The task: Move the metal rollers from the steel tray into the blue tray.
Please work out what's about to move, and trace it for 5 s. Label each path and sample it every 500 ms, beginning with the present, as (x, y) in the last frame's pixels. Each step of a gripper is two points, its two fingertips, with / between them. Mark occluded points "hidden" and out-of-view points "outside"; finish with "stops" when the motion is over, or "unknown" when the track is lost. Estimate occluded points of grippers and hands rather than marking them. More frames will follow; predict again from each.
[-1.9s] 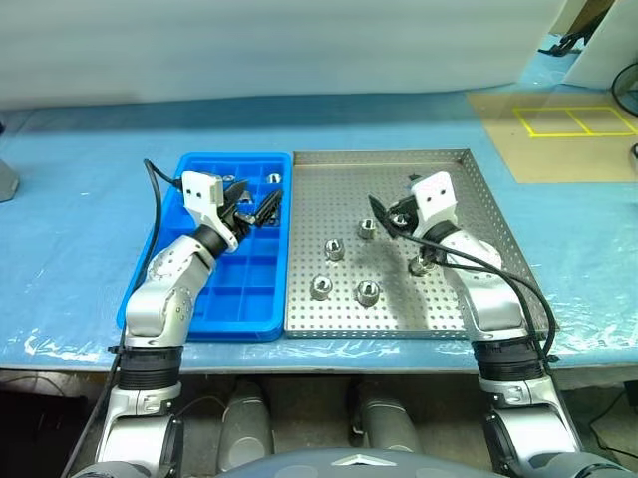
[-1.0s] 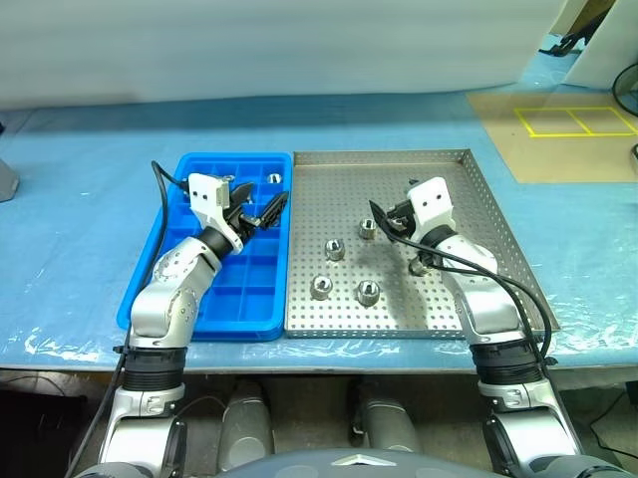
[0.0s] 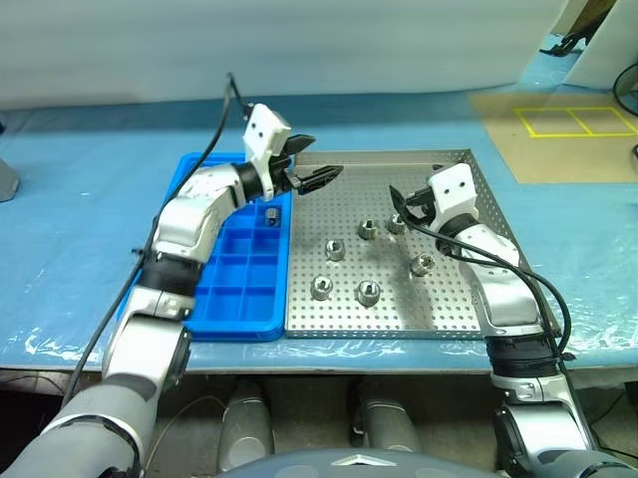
metal roller: (335, 249) (329, 248) (327, 248) (325, 248) (324, 248) (338, 222) (235, 208) (190, 226) (186, 231) (200, 231) hidden
metal roller: (321, 287) (316, 288) (315, 288) (313, 288) (313, 288) (310, 289) (318, 289) (337, 290) stops
metal roller: (368, 292) (363, 292) (362, 292) (360, 291) (360, 291) (356, 291) (365, 294) (385, 300) stops
metal roller: (422, 265) (416, 262) (415, 262) (413, 261) (413, 261) (408, 260) (418, 266) hidden hidden hidden hidden
metal roller: (367, 229) (360, 228) (359, 228) (357, 227) (357, 227) (352, 227) hidden hidden hidden hidden hidden
metal roller: (397, 223) (390, 222) (389, 222) (387, 221) (387, 221) (382, 220) hidden (430, 231) hidden (425, 230) hidden
left gripper: (316, 139)/(343, 167) (346, 219)/(333, 259) (338, 232)/(335, 267) (332, 241)/(329, 274) (330, 242)/(331, 267) (354, 214)/(347, 237) (247, 196)/(251, 219) (200, 214)/(211, 232) (194, 220)/(206, 233) (189, 219)/(216, 224) (256, 209)/(275, 238)
right gripper: (390, 185)/(433, 166) (421, 192)/(467, 186) (426, 198)/(473, 192) (426, 199)/(475, 191) (425, 200)/(473, 191) (397, 195)/(441, 187) (299, 213)/(325, 178) (267, 241)/(280, 199) (266, 247)/(279, 204) (274, 246)/(287, 206) (307, 241)/(326, 204)

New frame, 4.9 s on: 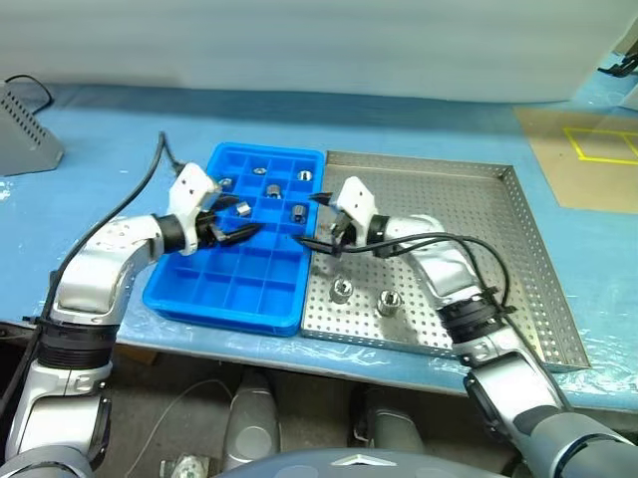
metal roller: hidden hidden hidden (163, 253) (166, 251) (179, 244) (191, 237) (203, 232) (205, 231) (209, 229) hidden
metal roller: (341, 290) (318, 290) (314, 289) (312, 284) (313, 273) (250, 272) (187, 271) (165, 283) (178, 286) (186, 285) (173, 293)
metal roller: (389, 303) (365, 296) (359, 294) (355, 292) (356, 292) (365, 295) (375, 298) (384, 301) (386, 302) (388, 302) (377, 298)
metal roller: hidden (419, 267) (412, 264) (407, 261) (408, 261) hidden hidden hidden hidden hidden (434, 273)
metal roller: hidden (365, 231) (358, 230) (352, 229) (353, 228) hidden hidden hidden hidden hidden (381, 233)
metal roller: hidden (395, 225) (387, 223) (381, 222) (383, 222) hidden hidden hidden hidden hidden (411, 229)
left gripper: (240, 199)/(263, 226) (321, 249)/(321, 286) (319, 260)/(314, 296) (318, 270)/(308, 303) (319, 266)/(315, 292) (257, 262)/(262, 284) (196, 258)/(208, 276) (173, 269)/(188, 285) (170, 266)/(192, 285) (183, 234)/(211, 258) (303, 216)/(312, 248)
right gripper: (290, 236)/(308, 196) (373, 263)/(400, 233) (375, 270)/(406, 242) (375, 277)/(409, 250) (374, 273)/(408, 246) (329, 257)/(353, 225) (283, 242)/(298, 204) (270, 247)/(280, 206) (271, 251)/(279, 209) (282, 249)/(291, 209) (352, 235)/(376, 205)

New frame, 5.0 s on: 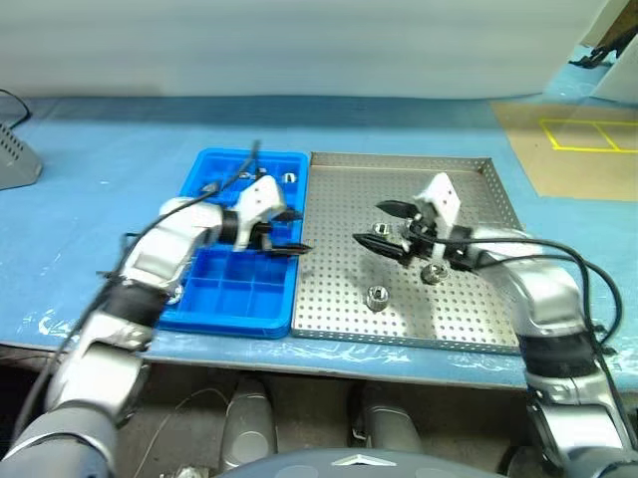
metal roller: hidden (169, 250) (169, 250) (168, 251) hidden hidden hidden (200, 233) hidden hidden hidden
metal roller: (173, 293) (156, 306) (150, 311) (149, 312) (150, 311) (153, 308) hidden hidden (178, 289) hidden hidden
metal roller: (377, 298) (364, 293) (359, 292) (362, 283) (318, 243) (249, 216) (233, 237) (216, 257) (220, 258) hidden hidden
metal roller: (434, 273) (417, 265) (411, 262) (410, 262) (411, 263) (417, 266) hidden hidden (443, 277) (431, 268) (405, 248)
metal roller: (381, 233) (364, 229) (357, 228) (357, 228) hidden hidden hidden hidden hidden (370, 230) (367, 230)
metal roller: (411, 229) (393, 224) (386, 222) (386, 222) hidden hidden hidden hidden hidden (401, 226) hidden
left gripper: (303, 216)/(312, 248) (349, 254)/(347, 286) (366, 275)/(360, 304) (365, 271)/(363, 298) (321, 233)/(326, 255) (248, 208)/(264, 225) (230, 230)/(248, 244) (211, 251)/(231, 264) (242, 214)/(267, 238) (311, 223)/(330, 255) (311, 219)/(329, 250)
right gripper: (352, 235)/(376, 205) (380, 266)/(411, 240) (393, 278)/(427, 254) (391, 279)/(424, 255) (346, 255)/(375, 226) (289, 234)/(309, 197) (280, 246)/(295, 208) (271, 259)/(280, 218) (310, 238)/(326, 202) (377, 256)/(399, 224) (374, 248)/(394, 221)

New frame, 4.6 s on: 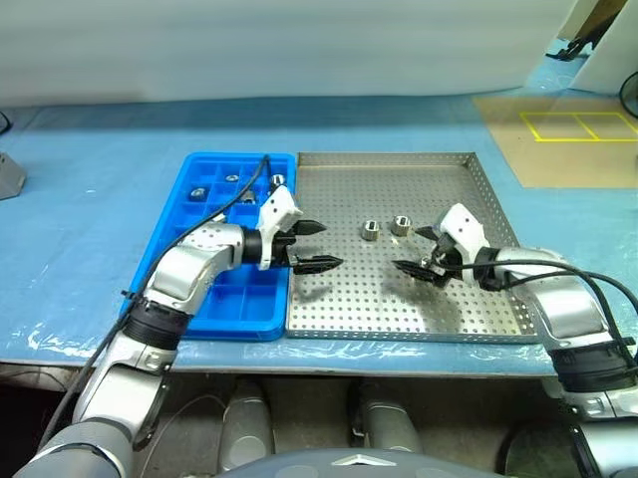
metal roller: hidden hidden hidden (157, 305) (167, 295) (169, 293) (170, 292) hidden hidden hidden hidden
metal roller: hidden hidden hidden (198, 271) (208, 264) (211, 263) (210, 263) (204, 266) (198, 270) (194, 272) (193, 272)
metal roller: (428, 266) (399, 243) (370, 221) (318, 211) (272, 223) (251, 227) (251, 233) hidden hidden hidden hidden
left gripper: (327, 228)/(344, 261) (307, 217)/(325, 248) (286, 205)/(306, 235) (255, 200)/(276, 228) (221, 209)/(248, 234) (185, 200)/(215, 224) (200, 204)/(228, 228) (242, 207)/(266, 233) (284, 211)/(303, 239) (307, 214)/(325, 243) (304, 218)/(322, 247)
right gripper: (391, 262)/(415, 231) (370, 245)/(389, 218) (349, 227)/(364, 205) (302, 223)/(313, 200) (260, 235)/(270, 212) (240, 238)/(248, 214) (247, 238)/(256, 210) (285, 236)/(297, 211) (322, 233)/(339, 212) (348, 235)/(365, 217) (347, 235)/(362, 220)

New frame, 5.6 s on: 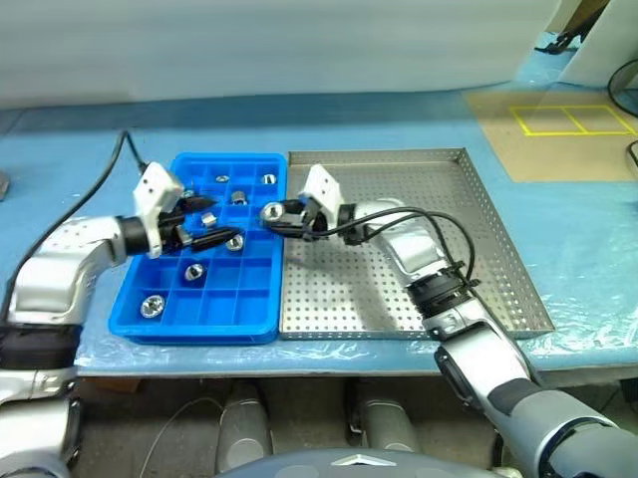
metal roller: hidden (199, 232) (204, 230) hidden hidden hidden hidden hidden (203, 231) (217, 226) (219, 225)
metal roller: (153, 307) (174, 290) (177, 288) (174, 290) (163, 298) hidden (152, 307) (155, 304) (178, 288) (191, 280) (192, 278)
metal roller: (194, 272) (216, 260) (219, 259) (214, 261) (201, 267) (194, 271) (192, 272) (196, 269) (219, 260) (232, 255) (234, 253)
metal roller: (234, 242) (255, 236) (260, 235) (256, 236) hidden hidden hidden (238, 241) hidden (274, 233) (275, 232)
metal roller: (273, 213) (252, 248) (266, 264) (275, 266) (267, 268) (261, 269) (259, 270) (263, 269) hidden hidden (293, 264)
metal roller: hidden (430, 228) (431, 230) (426, 228) (413, 223) (404, 221) (400, 218) (309, 219) (242, 265) (242, 286) (247, 293)
left gripper: (218, 201)/(242, 231) (198, 225)/(226, 253) (214, 227)/(240, 253) (256, 216)/(276, 245) (289, 214)/(307, 243) (290, 219)/(307, 249) (286, 219)/(303, 249) (232, 205)/(253, 237) (187, 254)/(208, 291) (189, 261)/(216, 295) (220, 224)/(244, 253)
right gripper: (262, 225)/(274, 202) (246, 262)/(254, 236) (280, 265)/(290, 236) (334, 231)/(351, 200) (375, 222)/(397, 194) (378, 226)/(399, 205) (381, 225)/(398, 209) (295, 230)/(304, 207) (229, 281)/(226, 258) (235, 293)/(234, 268) (280, 249)/(282, 222)

